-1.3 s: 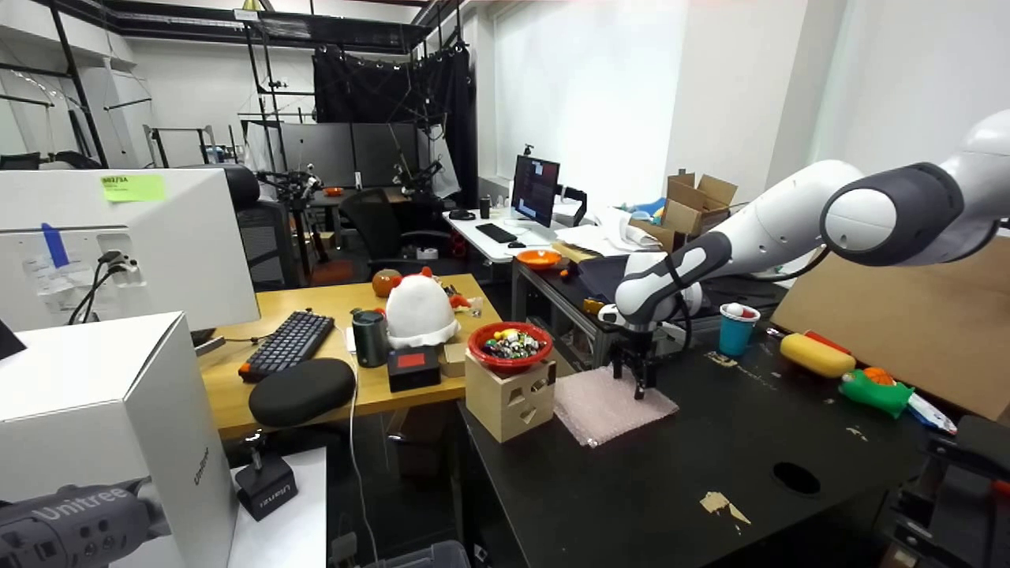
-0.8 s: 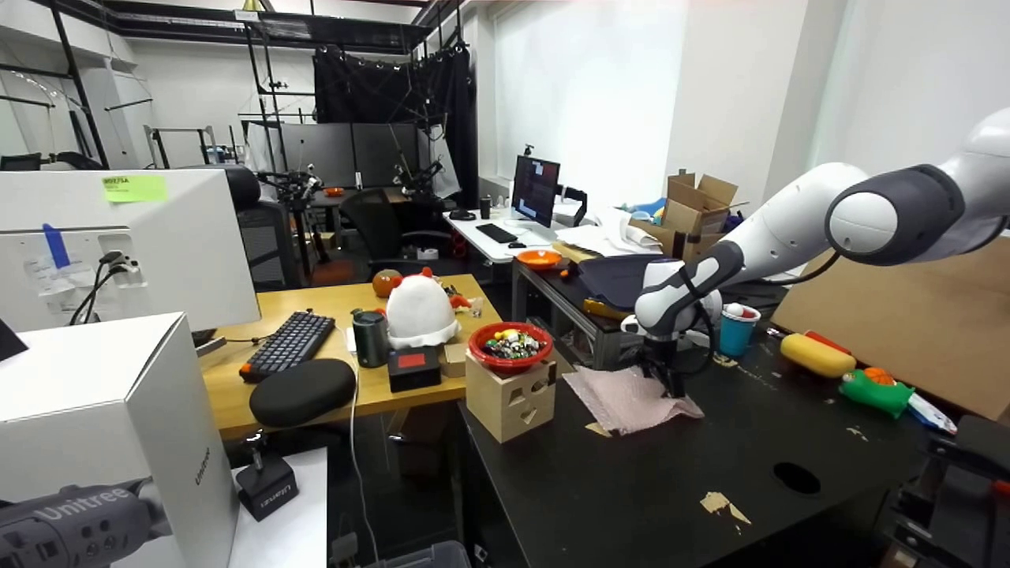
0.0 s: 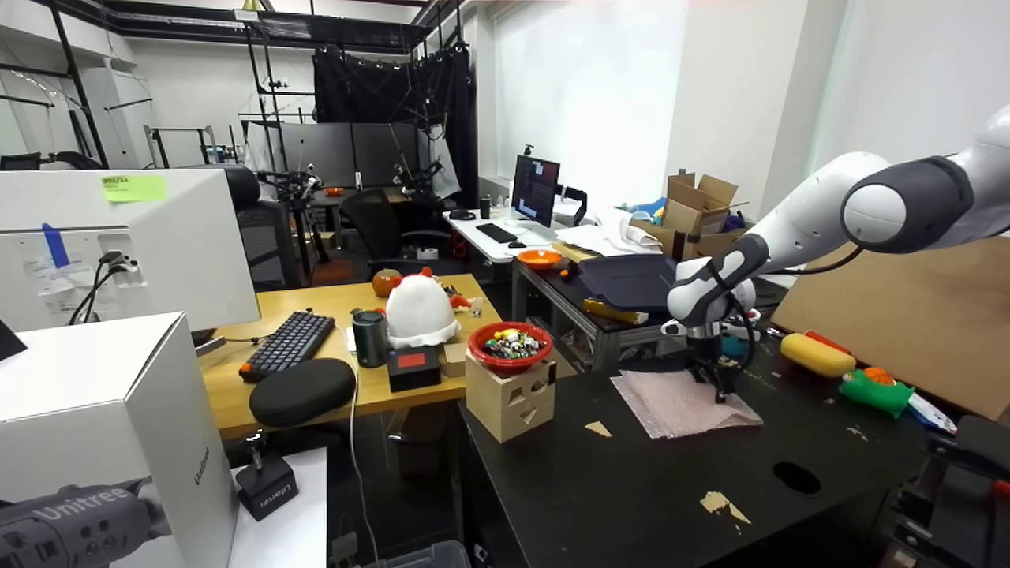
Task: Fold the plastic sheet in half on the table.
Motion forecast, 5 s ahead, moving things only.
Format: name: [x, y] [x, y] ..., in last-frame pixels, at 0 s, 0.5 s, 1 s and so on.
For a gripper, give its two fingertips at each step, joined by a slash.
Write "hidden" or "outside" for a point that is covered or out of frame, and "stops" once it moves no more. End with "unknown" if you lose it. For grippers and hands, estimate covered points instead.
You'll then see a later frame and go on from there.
pink plastic bubble wrap sheet: [683, 402] [702, 411] [718, 418] [726, 415] stops
gripper: [702, 394]/[722, 408] [712, 397]/[738, 409] [730, 401]/[758, 413] [734, 372]/[759, 387] [753, 344]/[768, 359] [778, 343]/[778, 355] [789, 338]/[770, 344] [826, 314]/[797, 308] [837, 281]/[807, 270] [790, 268]/[759, 259] [760, 256]/[725, 246]

